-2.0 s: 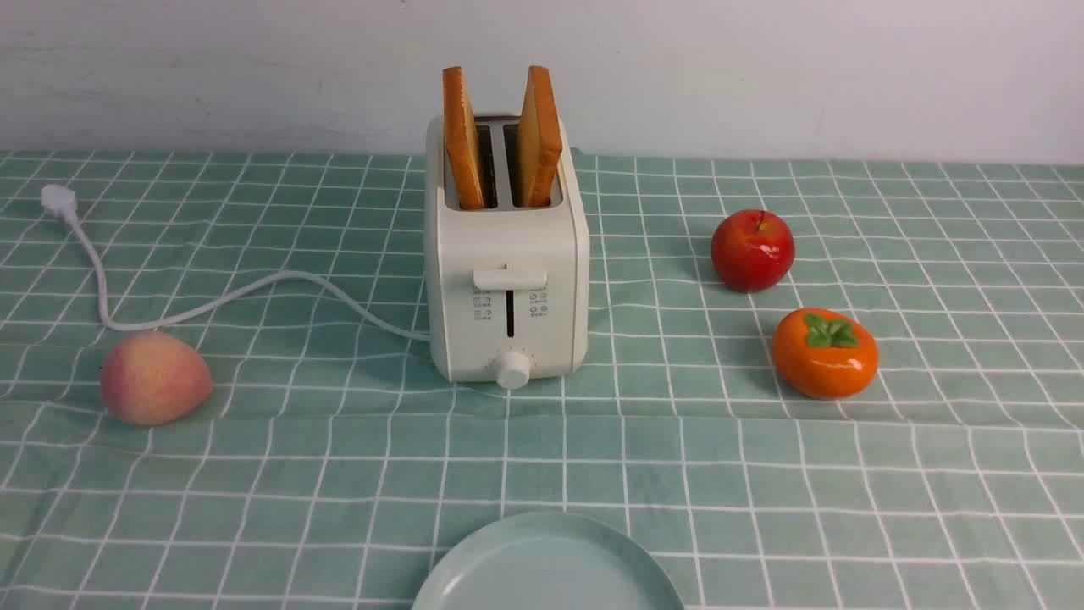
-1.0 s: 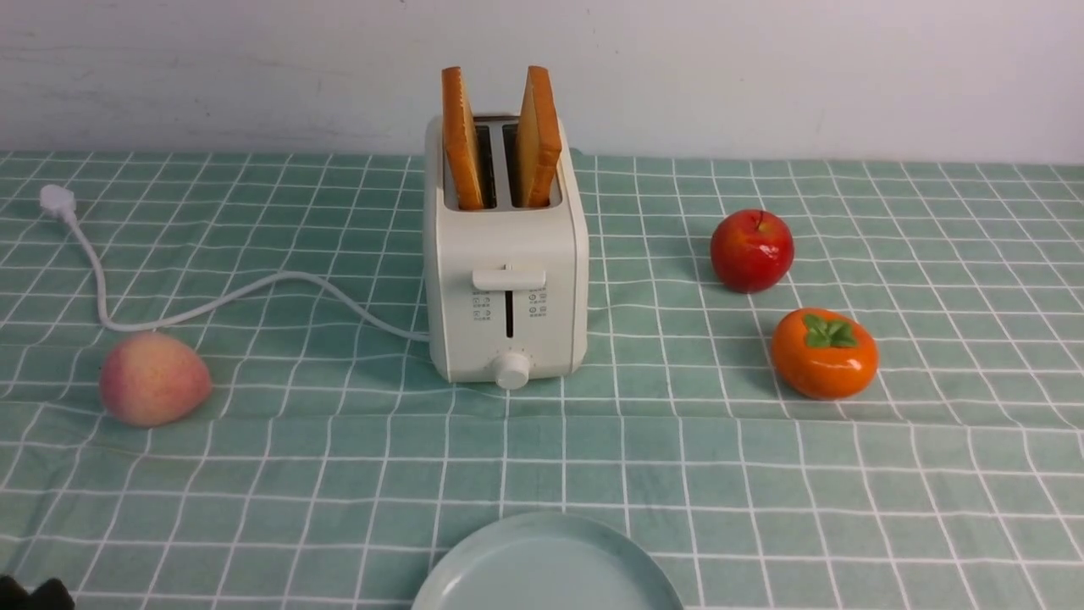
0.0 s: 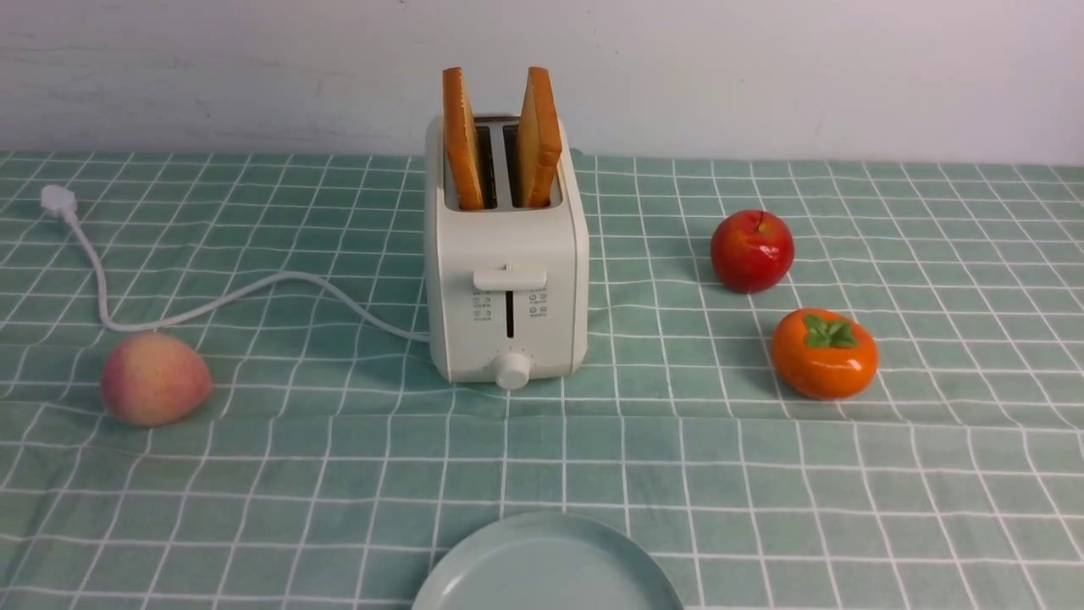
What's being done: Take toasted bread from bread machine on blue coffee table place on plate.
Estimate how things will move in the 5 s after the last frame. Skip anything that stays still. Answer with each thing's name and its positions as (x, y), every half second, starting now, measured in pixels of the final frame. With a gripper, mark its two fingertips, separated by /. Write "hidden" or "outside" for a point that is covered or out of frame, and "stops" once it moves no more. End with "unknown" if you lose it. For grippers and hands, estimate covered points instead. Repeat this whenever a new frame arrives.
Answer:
toasted bread slice: (539, 156) (539, 156) (539, 156) (539, 156) (564, 122) (661, 81) (577, 386) (530, 593) (545, 600) stops
robot's left gripper: outside (134, 313)/(176, 297) (215, 411)/(255, 399) (217, 439)/(257, 427) (217, 439)/(257, 427) (216, 425)/(256, 413) (216, 414)/(256, 402) (233, 400)/(271, 385) (357, 278)/(388, 265) (390, 118)/(425, 113) (413, 102)/(477, 87)
robot's right gripper: outside outside (744, 210)/(774, 216) (526, 108)/(575, 114) (547, 77)/(557, 78) (699, 30)/(708, 30) (536, 545)/(544, 542) (534, 560)/(584, 555) (673, 380)/(726, 354) (778, 374)/(815, 331) (778, 367)/(816, 326)

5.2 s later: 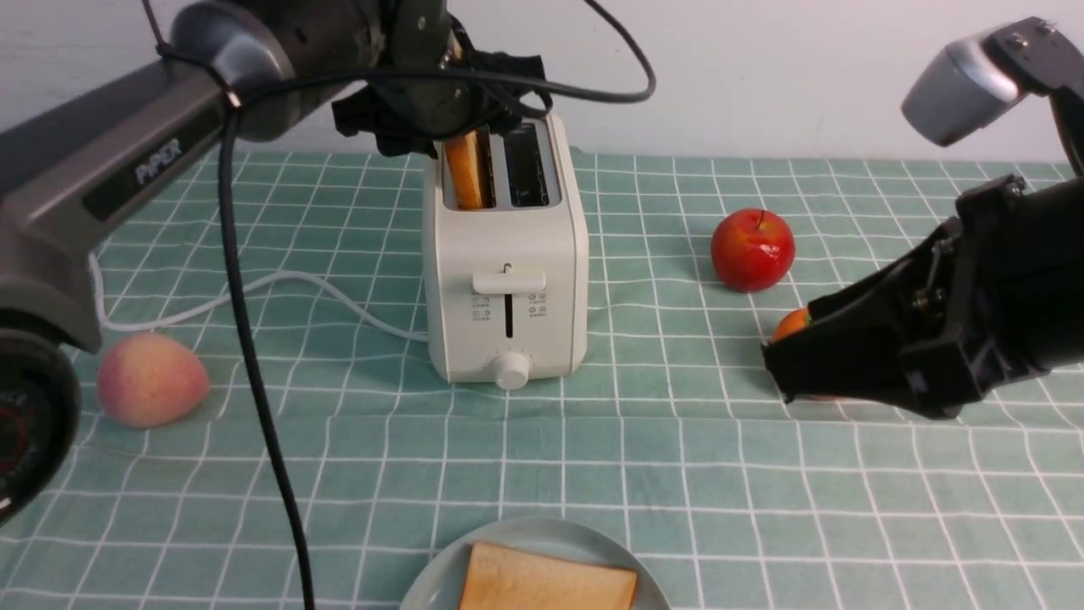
toasted bread slice: (462, 156) (493, 226) (523, 296) (544, 403) (558, 535) (564, 588) stops
robot's left gripper: (437, 139)/(502, 124) (452, 128)/(466, 126) outside (566, 502)/(580, 496) (531, 595)/(560, 575) (278, 493)/(358, 435) (249, 558)/(252, 558) outside outside outside outside
robot's right gripper: (776, 367)/(813, 327) (777, 379)/(814, 338) (785, 335)/(826, 294) (788, 318)/(831, 276) (789, 326)/(831, 284) (787, 326)/(828, 289) (829, 257)/(829, 257) (1070, 329)/(1070, 329) outside stops

